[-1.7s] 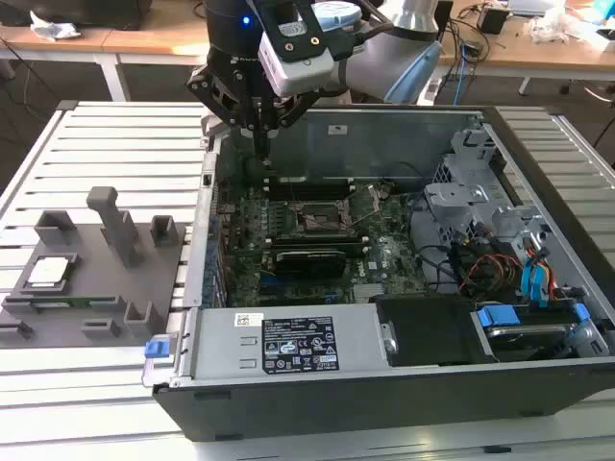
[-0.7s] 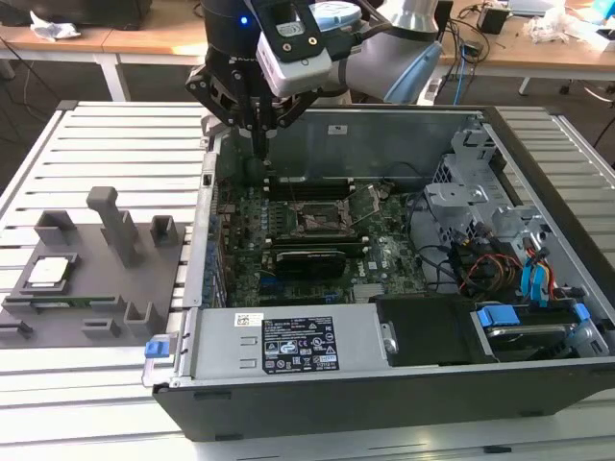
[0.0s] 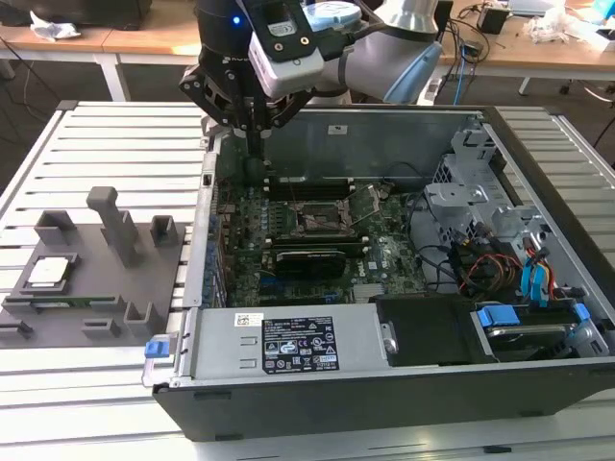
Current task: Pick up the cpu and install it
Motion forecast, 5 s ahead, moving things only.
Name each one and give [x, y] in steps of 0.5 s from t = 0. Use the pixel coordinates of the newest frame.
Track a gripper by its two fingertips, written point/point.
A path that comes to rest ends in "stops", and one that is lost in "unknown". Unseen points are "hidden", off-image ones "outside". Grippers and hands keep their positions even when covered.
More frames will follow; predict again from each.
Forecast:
gripper: [256, 155]/[255, 155] [245, 155]/[244, 155] [238, 155]/[237, 155] [232, 155]/[232, 155] [227, 155]/[226, 155] [221, 155]/[221, 155] [214, 155]/[214, 155] [209, 155]/[208, 155] [206, 155]/[206, 155] [203, 155]/[203, 155] [197, 155]/[197, 155]

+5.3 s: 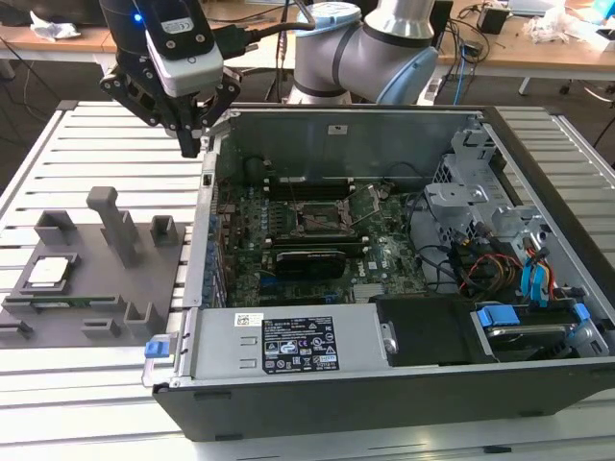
gripper: [193, 155]/[193, 155] [186, 155]/[185, 155] [178, 155]/[177, 155] [166, 155]/[166, 155] [160, 155]/[159, 155] [153, 155]/[153, 155] [144, 155]/[144, 155] [136, 155]/[135, 155] [123, 156]/[123, 156] [111, 156]/[110, 156] [101, 156]/[100, 156]

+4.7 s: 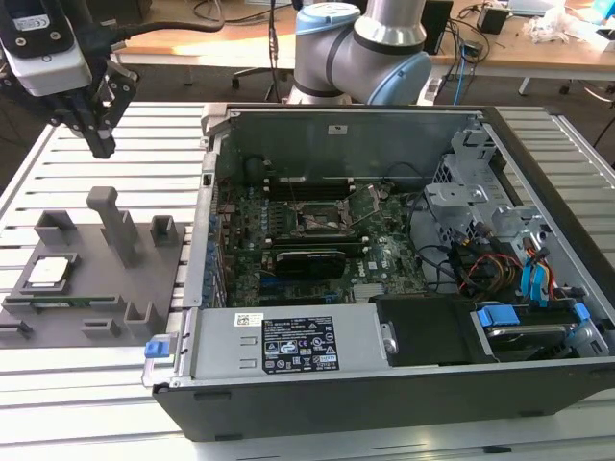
gripper: [106, 156]/[105, 156] [97, 156]/[96, 156] [89, 156]/[88, 156] [81, 156]/[81, 156] [75, 157]/[74, 157] [70, 159]/[69, 159] [64, 162]/[63, 162] [57, 165]/[57, 165] [52, 165]/[52, 165] [46, 166]/[45, 166] [39, 167]/[39, 167]

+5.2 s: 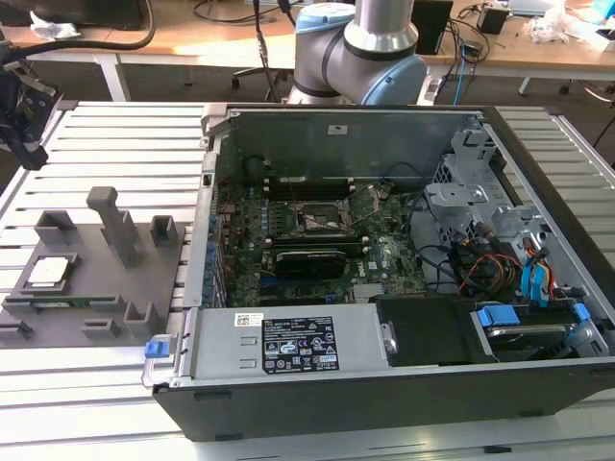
gripper: [37, 168]/[37, 167] [31, 169]/[30, 169] [30, 172]/[30, 172] [34, 180]/[34, 180] [37, 187]/[37, 187] [39, 194]/[39, 194] [42, 201]/[41, 201] [42, 201]/[41, 201] [42, 201]/[41, 201] [42, 201]/[41, 201] [36, 204]/[35, 204]

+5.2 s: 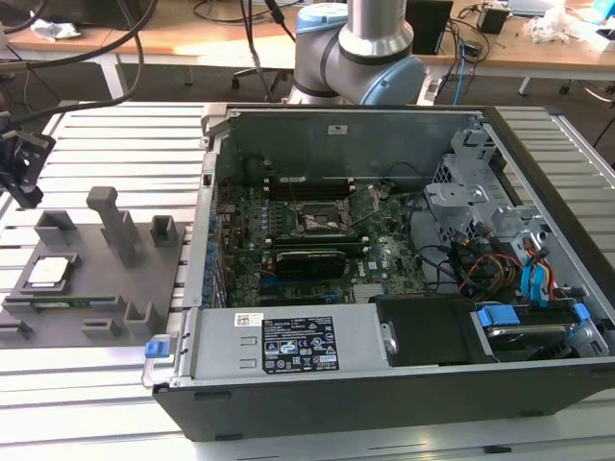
gripper: [35, 205]/[34, 205] [33, 209]/[33, 209] [33, 217]/[32, 217] [31, 224]/[30, 224] [33, 234]/[32, 234] [34, 241]/[34, 241] [37, 248]/[36, 248] [39, 253]/[38, 253] [41, 258]/[41, 258] [44, 263]/[43, 263] [47, 267]/[46, 267]

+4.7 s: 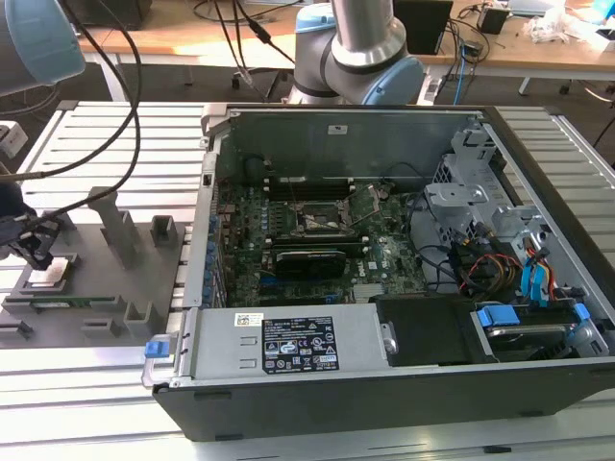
gripper: [46, 266]/[45, 266] [47, 267]/[46, 267] [50, 268]/[43, 267] [61, 267]/[30, 266] [65, 267]/[25, 265] [68, 271]/[29, 270] [71, 274]/[31, 273] stops

